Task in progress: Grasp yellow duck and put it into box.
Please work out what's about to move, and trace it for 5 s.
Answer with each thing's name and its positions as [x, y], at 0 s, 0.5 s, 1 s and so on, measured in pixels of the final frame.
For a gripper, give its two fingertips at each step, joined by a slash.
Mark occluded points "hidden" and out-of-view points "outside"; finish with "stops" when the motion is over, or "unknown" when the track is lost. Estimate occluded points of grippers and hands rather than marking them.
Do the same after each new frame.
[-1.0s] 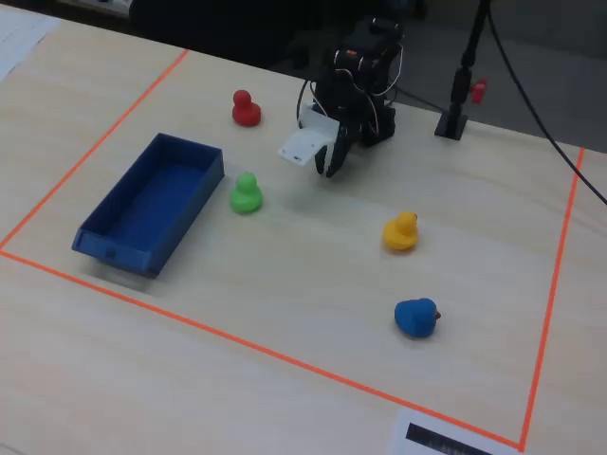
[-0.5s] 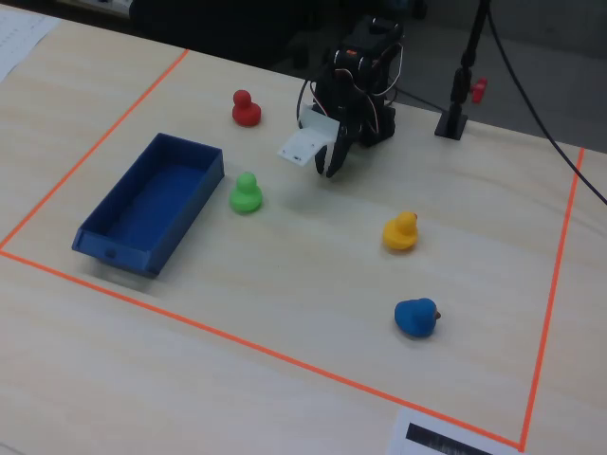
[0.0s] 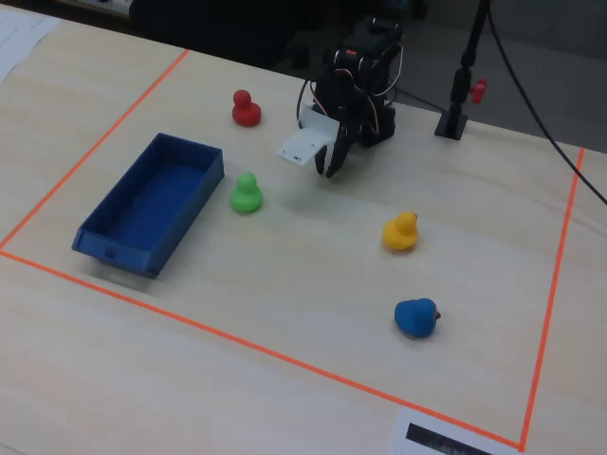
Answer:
gripper: [323, 176]/[325, 177] [323, 176]/[325, 177] [323, 176]/[325, 177] [323, 176]/[325, 177] [323, 176]/[326, 177] [325, 175]/[325, 175] [305, 145]/[328, 156] [362, 173]/[398, 185] [392, 200]/[427, 213] [391, 216]/[423, 229] [395, 222]/[406, 226]

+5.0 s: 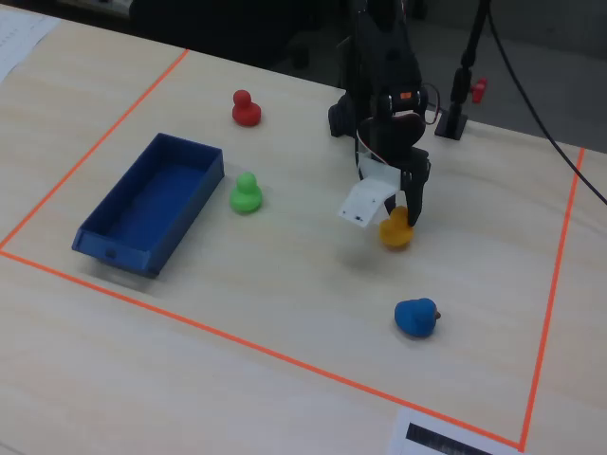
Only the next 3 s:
yellow duck: [396, 228] [351, 199] [125, 129] [142, 184] [149, 206] stops
gripper: [395, 222]/[406, 226] [358, 201]/[362, 203] [136, 138]/[137, 140] [157, 175]/[158, 177] [182, 170]/[186, 185] [326, 175]/[326, 175] [331, 177]/[331, 177]

